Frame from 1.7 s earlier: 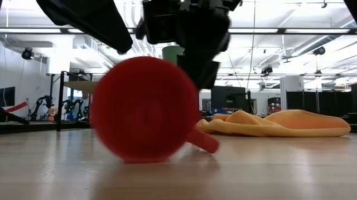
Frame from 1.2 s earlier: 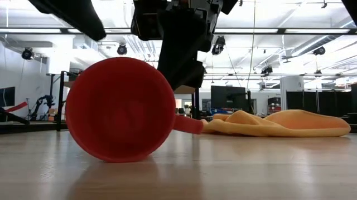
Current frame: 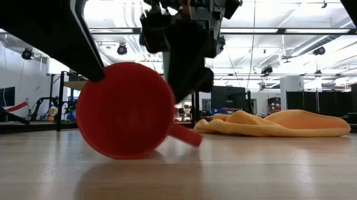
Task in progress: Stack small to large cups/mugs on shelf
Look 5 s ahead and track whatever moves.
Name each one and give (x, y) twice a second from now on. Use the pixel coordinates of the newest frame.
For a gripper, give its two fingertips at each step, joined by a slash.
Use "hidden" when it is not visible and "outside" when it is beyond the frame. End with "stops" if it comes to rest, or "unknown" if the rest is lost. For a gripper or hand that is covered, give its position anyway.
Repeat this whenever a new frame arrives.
red mug: (129, 111) (133, 111) (144, 107) (127, 57) (123, 40) (124, 35) (129, 44) (132, 59) (129, 62) stops
robot's left gripper: (100, 78)/(99, 80) (95, 93)/(95, 96) (120, 87)/(121, 89) (108, 49)/(108, 49) (103, 17)/(103, 17) (107, 21)/(107, 21) (115, 39)/(115, 39) (121, 54)/(121, 54) (118, 57)/(118, 57) (120, 57)/(120, 57) (123, 58)/(123, 58)
robot's right gripper: (171, 94)/(174, 103) (175, 100)/(178, 109) (165, 93)/(168, 102) (157, 46)/(159, 57) outside outside (165, 9)/(168, 13) (164, 18)/(167, 21) stops

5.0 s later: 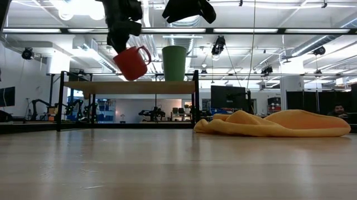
red mug: (132, 63) (130, 65) (133, 67) (138, 69) stops
robot's left gripper: (123, 58)/(123, 58) (120, 64)/(120, 64) (123, 64)/(124, 63) (128, 55)/(130, 55) (103, 14)/(104, 9) outside outside outside outside outside outside
robot's right gripper: (164, 18)/(167, 22) (165, 18)/(168, 22) (167, 21)/(170, 25) (167, 22)/(170, 25) (169, 24)/(172, 27) (182, 36)/(184, 38) (184, 37)/(186, 40) (184, 37)/(186, 39) (184, 37)/(186, 39) (184, 37)/(186, 39) (181, 35)/(184, 38)

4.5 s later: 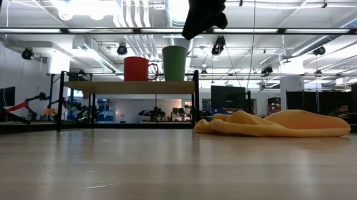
clear glass mug: hidden hidden (75, 49) (86, 59) (95, 67) stops
robot's left gripper: outside outside (67, 41)/(67, 41) (88, 54)/(88, 54) (91, 61)/(91, 61) (92, 59)/(92, 59) (100, 33)/(103, 31) outside outside outside (58, 3)/outside
robot's right gripper: (184, 37)/(186, 39) (181, 35)/(184, 38) (178, 33)/(181, 36) (178, 33)/(181, 36) (179, 33)/(182, 36) (179, 34)/(182, 36) (185, 4)/(188, 8) outside outside outside outside/(278, 2)

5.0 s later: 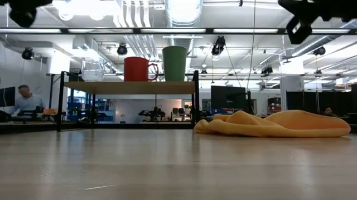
robot's left gripper: (56, 1)/outside (78, 21)/(75, 14) (92, 56)/(90, 51) (95, 62)/(94, 57) stops
robot's right gripper: outside (290, 12)/(286, 19) (288, 23)/(284, 29) (282, 46)/(280, 51) stops

